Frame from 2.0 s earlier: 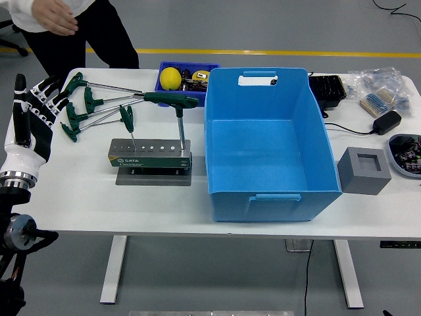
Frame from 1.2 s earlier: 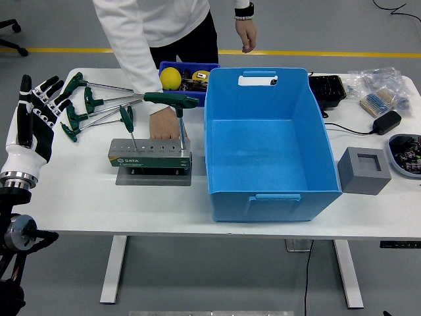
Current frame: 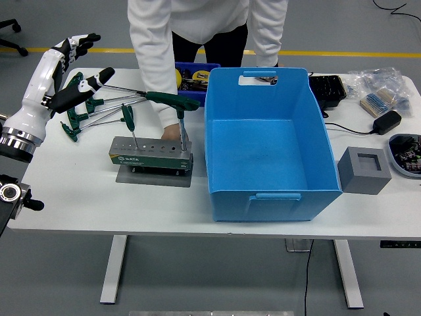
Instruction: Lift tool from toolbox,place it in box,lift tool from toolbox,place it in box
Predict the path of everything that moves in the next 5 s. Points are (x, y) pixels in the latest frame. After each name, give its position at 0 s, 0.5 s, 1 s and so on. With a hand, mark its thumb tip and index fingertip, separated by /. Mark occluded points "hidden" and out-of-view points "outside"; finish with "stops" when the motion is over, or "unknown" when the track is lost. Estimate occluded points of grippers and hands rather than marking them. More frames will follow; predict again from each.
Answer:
left robot hand: (112, 70)/(99, 37) (182, 121)/(180, 59) (195, 132)/(203, 78) (194, 127)/(193, 82) (189, 126)/(185, 88) (184, 129)/(177, 93) (184, 128)/(175, 94) (185, 128)/(175, 94) (187, 129)/(175, 95) (193, 123)/(177, 92) (201, 117)/(180, 89)

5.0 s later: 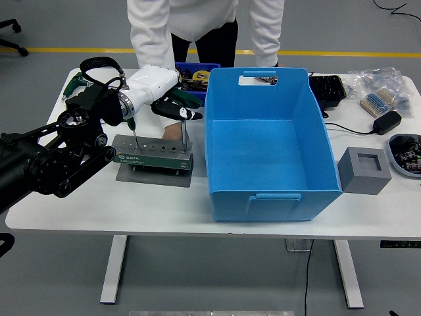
large green T-handle hex key: (181, 117) (182, 115) (184, 111) (189, 106) (199, 94) (210, 70) (235, 55) (271, 96) (270, 131) (278, 146) (299, 160)
small green T-handle hex key: (132, 126) (136, 126) (138, 126) (141, 126) (147, 128) (147, 128) (146, 128) hidden (138, 128) stops
grey and green metal tool rack: (153, 161) (156, 161) (157, 161) (161, 162) (167, 163) (167, 163) (165, 162) stops
left robot hand: (201, 117)/(180, 89) (203, 113)/(180, 86) (193, 103)/(182, 81) (198, 97)/(186, 74) (210, 84)/(199, 58) (218, 60)/(207, 32) (239, 45)/(229, 15) (276, 87)/(267, 56) (276, 124)/(270, 98) (283, 139)/(279, 113) (298, 139)/(301, 110)
human hand on the left: (185, 142)/(178, 149) (181, 141)/(168, 145) (168, 132)/(149, 136) (164, 136)/(149, 143) (168, 136)/(154, 145) (166, 132)/(154, 145) (161, 128)/(152, 144) (157, 127)/(148, 143) (153, 127)/(142, 143) stops
human hand on the right: (258, 78)/(266, 82) (258, 78)/(266, 82) (258, 78)/(266, 82) (258, 78)/(266, 82) (258, 78)/(266, 82) (262, 61)/(270, 63) (201, 75)/(209, 87) (203, 74)/(209, 81) (223, 65)/(231, 69) (237, 58)/(248, 64) (240, 63)/(262, 70)

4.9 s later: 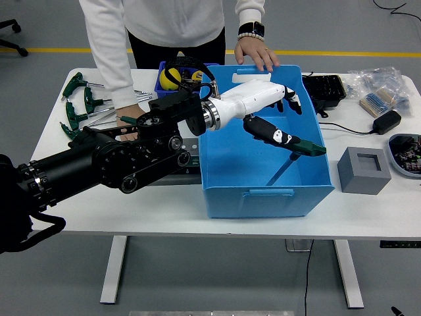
large green T-handle hex key: (296, 157) (310, 173) (302, 156) (300, 153) (289, 135) (257, 158) (250, 164) stops
left robot hand: (299, 140)/(301, 113) (297, 136)/(301, 101) (272, 130)/(274, 97) (221, 115)/(222, 83) (195, 123)/(192, 97) (175, 141)/(171, 121) (161, 148)/(157, 131) (151, 153)/(147, 138) (147, 156)/(141, 141) (146, 157)/(136, 142) (146, 159)/(135, 143)
human hand on the left: (150, 129)/(138, 144) (154, 130)/(141, 144) (161, 136)/(147, 144) (164, 138)/(149, 144) (164, 138)/(149, 144) (164, 138)/(149, 144) (164, 137)/(149, 144) (164, 137)/(149, 143) (163, 136)/(150, 143) (161, 133)/(150, 142) (160, 131)/(151, 142)
human hand on the right: (240, 63)/(262, 70) (242, 65)/(261, 68) (242, 57)/(261, 70) (268, 129)/(280, 138) (269, 136)/(268, 143) (253, 156)/(257, 160) (247, 115)/(255, 121) (245, 78)/(254, 86) (242, 68)/(253, 79) stops

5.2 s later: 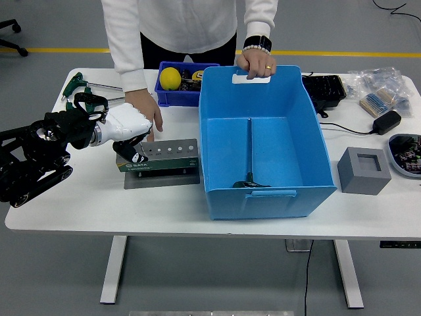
small green T-handle hex key: (139, 132) (140, 134) (144, 131) (149, 125) (155, 116) (166, 98) (201, 85) (233, 102) (252, 132) (265, 149) (274, 154)
left robot hand: (147, 159)/(135, 144) (147, 159)/(136, 142) (150, 146)/(139, 132) (159, 134)/(145, 121) (168, 123)/(152, 109) (181, 100)/(161, 87) (218, 82)/(192, 71) (249, 98)/(220, 88) (265, 127)/(236, 117) (271, 143)/(251, 129) (270, 145)/(271, 120)
human hand on the left: (160, 130)/(151, 142) (153, 102)/(136, 109) (145, 53)/(136, 60) (126, 71)/(118, 77) (117, 129)/(118, 130) (123, 147)/(129, 142) (106, 67)/(105, 66) outside outside outside outside
human hand on the right: (243, 68)/(250, 78) (236, 61)/(242, 68) (240, 61)/(245, 67) (241, 62)/(245, 67) (240, 62)/(245, 68) (238, 62)/(244, 67) (232, 48)/(237, 55) (195, 37)/(200, 44) (127, 37)/(134, 40) (31, 42)/(38, 46) outside

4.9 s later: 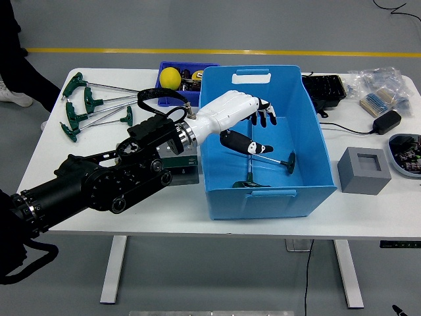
small green T-handle hex key: (276, 161) (268, 140) stops
left robot hand: (272, 149)/(274, 124) (234, 106)/(231, 84) (156, 40)/(155, 29) (81, 43)/(113, 49) (66, 72)/(91, 79) (50, 95)/(74, 100) (44, 93)/(69, 98) (44, 88)/(70, 93) (44, 88)/(71, 92) stops

